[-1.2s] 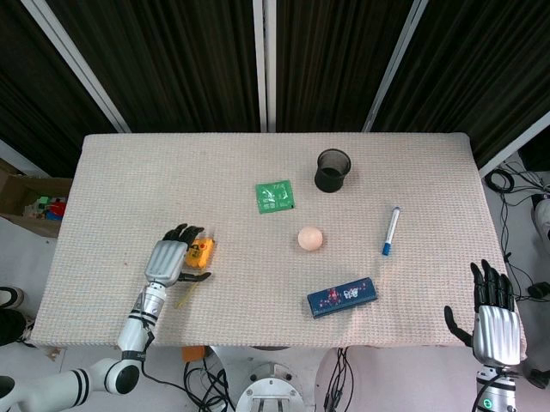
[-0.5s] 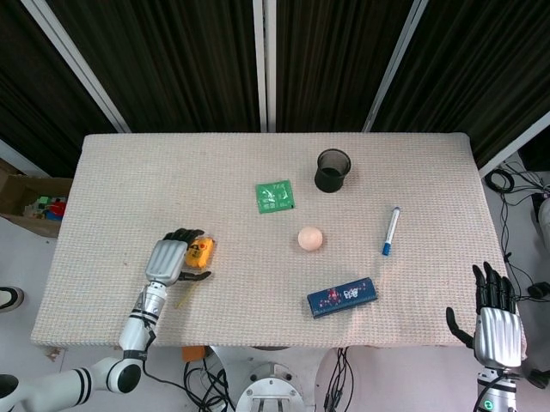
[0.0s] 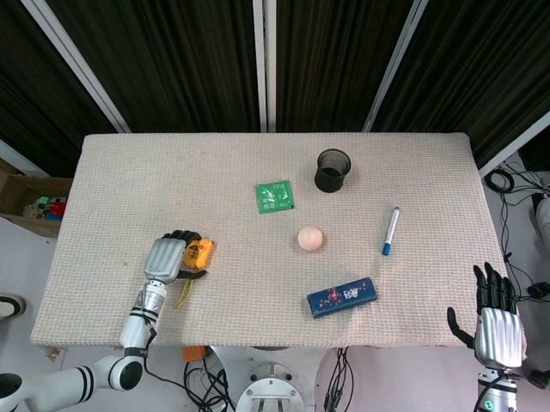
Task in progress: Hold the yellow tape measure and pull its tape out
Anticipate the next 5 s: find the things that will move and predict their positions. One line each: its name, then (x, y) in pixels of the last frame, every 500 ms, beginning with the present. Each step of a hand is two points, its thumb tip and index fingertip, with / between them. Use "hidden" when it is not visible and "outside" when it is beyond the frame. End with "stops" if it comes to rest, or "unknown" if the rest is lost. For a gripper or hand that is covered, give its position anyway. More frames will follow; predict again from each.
yellow tape measure: (198, 253) (200, 245) (240, 251) (264, 252) (277, 252) (278, 253) (279, 255) (281, 258) (278, 257) (261, 255) (231, 258)
left robot hand: (206, 272)/(201, 238) (206, 264)/(205, 229) (244, 271)/(247, 235) (267, 272)/(273, 235) (278, 272)/(286, 235) (280, 273)/(288, 237) (282, 275)/(289, 239) (283, 278)/(292, 243) (280, 278)/(288, 242) (263, 274)/(268, 238) (233, 278)/(236, 242)
right robot hand: (449, 308)/(475, 266) (446, 306)/(471, 264) (407, 282)/(424, 236) (342, 263)/(345, 226) (306, 254)/(303, 228) (302, 252)/(299, 232) (300, 248)/(299, 232) (304, 244)/(299, 238) (309, 240)/(302, 239) (344, 224)/(335, 222) (399, 207)/(388, 204)

